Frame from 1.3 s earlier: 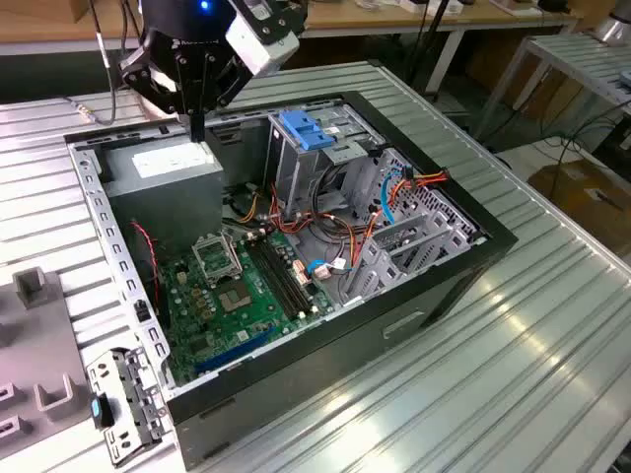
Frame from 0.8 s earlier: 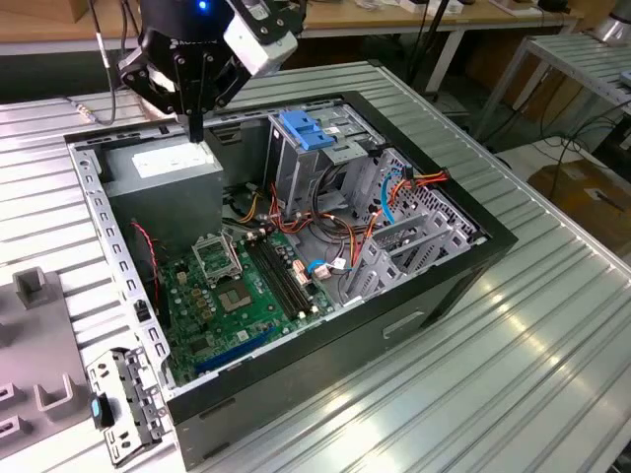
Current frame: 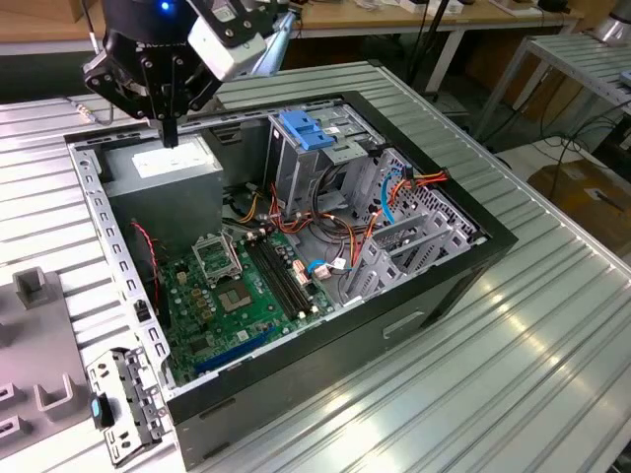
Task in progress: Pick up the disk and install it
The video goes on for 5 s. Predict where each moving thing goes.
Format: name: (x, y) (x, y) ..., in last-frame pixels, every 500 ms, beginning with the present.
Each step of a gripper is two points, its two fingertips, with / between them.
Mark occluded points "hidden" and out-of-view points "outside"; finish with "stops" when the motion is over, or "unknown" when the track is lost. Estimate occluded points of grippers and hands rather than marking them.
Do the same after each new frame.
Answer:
gripper: (172, 145)/(171, 145) (159, 147)/(159, 148) (153, 149)/(152, 149) (145, 150)/(144, 151) (138, 152)/(137, 152) (130, 154)/(129, 154) (123, 155)/(123, 155) (117, 156)/(117, 156) (110, 158)/(109, 158) (103, 159)/(102, 159) (95, 161)/(94, 161)

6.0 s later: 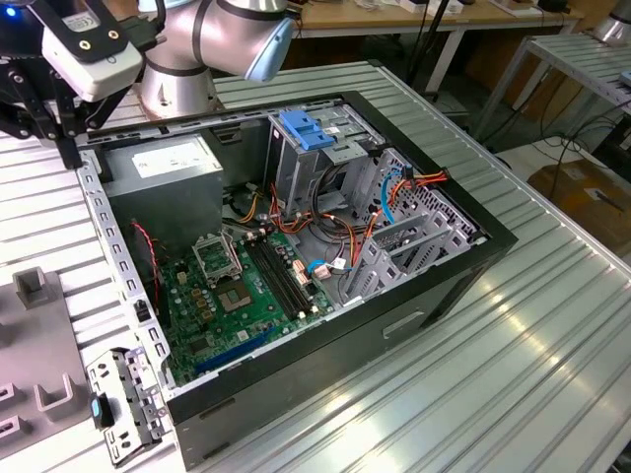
gripper: (76, 165)/(75, 165) (70, 167)/(69, 167) (64, 168)/(63, 168) (55, 170)/(54, 170) (48, 171)/(47, 171) (40, 173)/(39, 173) (33, 175)/(32, 175) (26, 176)/(25, 176) (19, 178)/(18, 178) (12, 179)/(11, 179) (2, 181)/(2, 181)

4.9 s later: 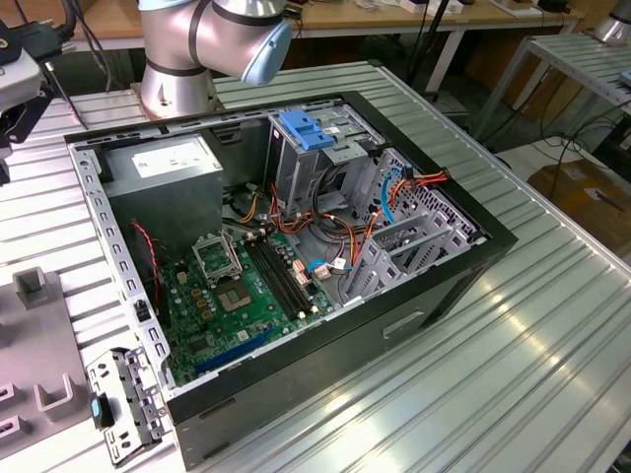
gripper: (4, 181)/(4, 181) outside outside outside outside outside outside outside outside outside outside

